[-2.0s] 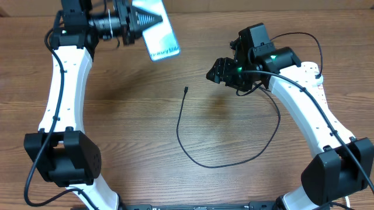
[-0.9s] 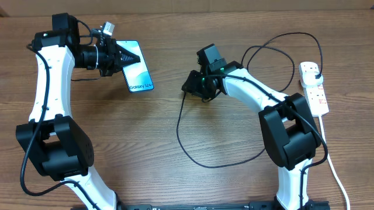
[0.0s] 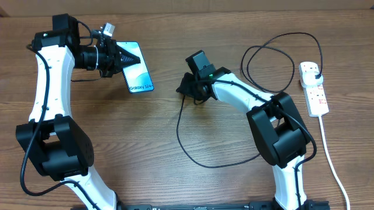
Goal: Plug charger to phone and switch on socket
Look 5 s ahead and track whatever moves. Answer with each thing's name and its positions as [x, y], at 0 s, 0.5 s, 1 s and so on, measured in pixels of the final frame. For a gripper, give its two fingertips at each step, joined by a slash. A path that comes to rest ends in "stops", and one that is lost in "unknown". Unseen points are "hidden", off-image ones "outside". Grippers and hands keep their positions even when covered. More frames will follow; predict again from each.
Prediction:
Galaxy phone with blue screen: [136, 67] [136, 68] [135, 68] [137, 65] [140, 55] [142, 52] [152, 41] [160, 35] [166, 37] [178, 49] [178, 54]
black charger cable plug: [186, 90] [179, 92] [182, 93] [190, 80] [174, 91] [169, 90] [168, 88] [171, 80] [188, 80] [189, 92] [189, 90]
robot's left gripper: [139, 60]/[139, 60] [139, 61]/[139, 61] [138, 62]/[139, 62] [142, 57]/[142, 57] [146, 46]/[146, 46] [147, 42]/[147, 42] [162, 31]/[162, 31] [166, 26]/[166, 26] [175, 27]/[175, 27] [183, 44]/[183, 44] [184, 45]/[184, 45]
robot's right gripper: [181, 89]/[188, 92] [180, 94]/[181, 94] [187, 96]/[187, 96] [193, 87]/[193, 87] [178, 98]/[178, 98] [174, 98]/[174, 98] [174, 97]/[174, 97] [172, 87]/[172, 87] [191, 92]/[191, 92] [194, 99]/[194, 99] [192, 96]/[192, 96]

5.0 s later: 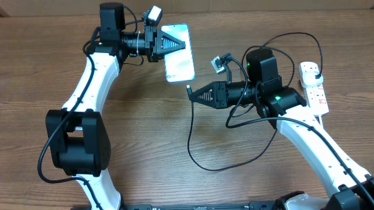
black charger cable plug: [189, 90] [186, 89] [187, 87] [188, 84] [187, 83] [187, 83] [186, 82] [185, 82] [185, 81] [186, 82] [183, 88]
robot's right gripper: [192, 96]/[192, 96] [188, 95]/[188, 95] [189, 93]/[189, 93] [190, 91]/[190, 91] [189, 90]/[189, 90] [189, 90]/[189, 90] [188, 88]/[188, 88] [186, 87]/[186, 87] [188, 86]/[188, 86] [188, 87]/[189, 87] [193, 87]/[197, 89]

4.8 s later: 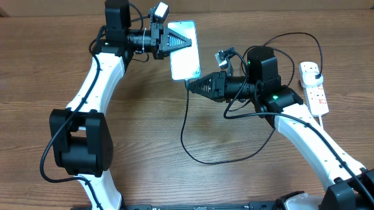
Galaxy phone with blue screen: [184, 51] [176, 66] [167, 81] [158, 96] [155, 97] [154, 98] [154, 98] [155, 100] [159, 102] [161, 104] [161, 105]
black charger cable plug: [187, 83] [178, 97] [168, 110] [159, 124] [156, 124] [154, 124] [154, 124] [155, 126] [159, 127] [162, 129] [162, 129]
robot's left gripper: [190, 42]/[190, 42] [184, 51]/[184, 51] [179, 79]/[179, 79] [163, 91]/[163, 91] [155, 87]/[155, 87] [159, 94]/[159, 94] [158, 96]/[159, 96] [161, 98]/[162, 98] [157, 101]/[164, 98] stops
robot's right gripper: [191, 86]/[193, 88] [200, 91]/[206, 95] [206, 100]/[216, 105] [207, 101]/[219, 106] [207, 103]/[220, 108] [209, 104]/[221, 109] [209, 105]/[222, 110] [209, 105]/[222, 111] stops

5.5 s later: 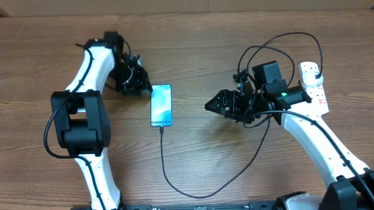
robot's left gripper: [142, 93]/[152, 90] [137, 57]/[149, 54] [124, 33]/[151, 30] stops
robot's right gripper: [208, 107]/[225, 113] [213, 113]/[233, 116] [239, 97]/[249, 99] [303, 103]/[303, 103] [314, 100]/[314, 100] [315, 94]/[315, 94] [334, 81]/[334, 81] [342, 84]/[342, 84] [335, 84]/[335, 84] [324, 84]/[324, 84] [321, 84]/[321, 84]

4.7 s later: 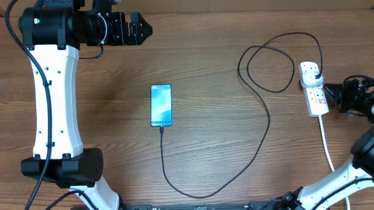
robot's right gripper: [324, 84]/[324, 84] [320, 84]/[320, 84] [320, 84]/[320, 84] [319, 83]/[319, 83] [318, 84]/[318, 84] [310, 87]/[310, 87] [358, 81]/[358, 81] [319, 63]/[320, 64] [288, 118]/[304, 121] [286, 121]/[322, 129] [286, 121]/[323, 129]

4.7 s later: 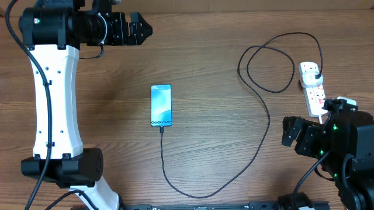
robot's left gripper: [124, 33]/[151, 31] [124, 33]/[151, 31] [124, 33]/[151, 31] [124, 33]/[151, 31] [124, 33]/[151, 31] [124, 33]/[151, 31] [124, 33]/[151, 31] [124, 33]/[151, 31] [122, 35]/[150, 32] [106, 50]/[138, 51] [106, 93]/[138, 96]
robot's right gripper: [286, 121]/[323, 129] [286, 121]/[323, 129] [286, 121]/[323, 129] [284, 104]/[319, 112] [273, 110]/[302, 113] [263, 116]/[291, 114] stops

